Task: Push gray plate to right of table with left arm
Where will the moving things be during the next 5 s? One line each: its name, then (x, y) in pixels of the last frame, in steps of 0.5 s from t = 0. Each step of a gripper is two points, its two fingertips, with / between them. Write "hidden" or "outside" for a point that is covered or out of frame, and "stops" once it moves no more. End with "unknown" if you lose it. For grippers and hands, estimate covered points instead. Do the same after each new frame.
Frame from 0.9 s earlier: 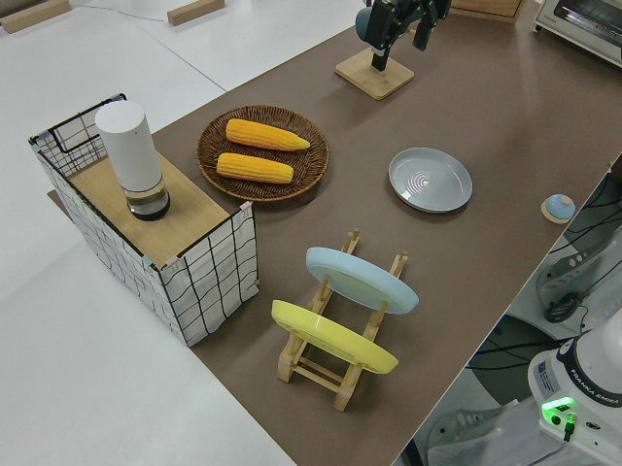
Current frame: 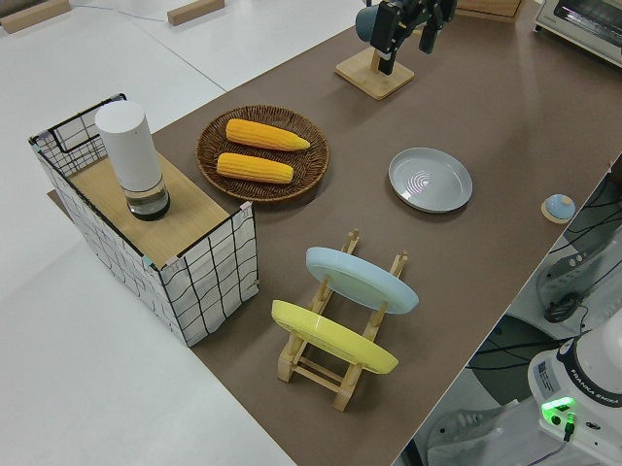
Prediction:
gray plate: (431, 180) (431, 180) (431, 180) (431, 180) (431, 180) (431, 180) (431, 179) (431, 179) (431, 178) (433, 177) (449, 163)
black robot gripper: (385, 73)/(425, 51) (389, 87)/(428, 64) (392, 108)/(429, 84) (393, 140)/(427, 116) (395, 170)/(426, 147) (397, 197)/(426, 173) (400, 208)/(425, 187) (404, 206)/(422, 189) (407, 203)/(418, 192) (409, 200)/(417, 193) (428, 186)/(434, 179)

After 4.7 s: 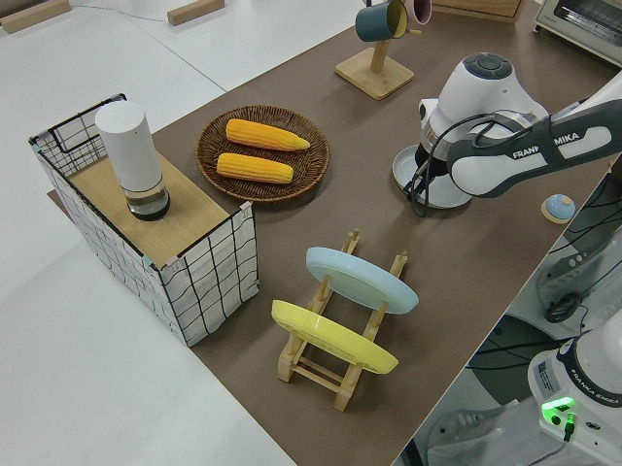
gray plate: (433, 176) (462, 151) (490, 126) (509, 107) (522, 92) (527, 84) stops
black robot gripper: (410, 199)/(417, 192) (444, 174)/(450, 168) (477, 149)/(483, 144) (500, 129)/(505, 124) (516, 113)/(521, 108) (519, 106)/(531, 93) (502, 104)/(520, 85) (475, 103)/(495, 82) (449, 102)/(471, 79) (428, 98)/(454, 74) (404, 86)/(435, 64)

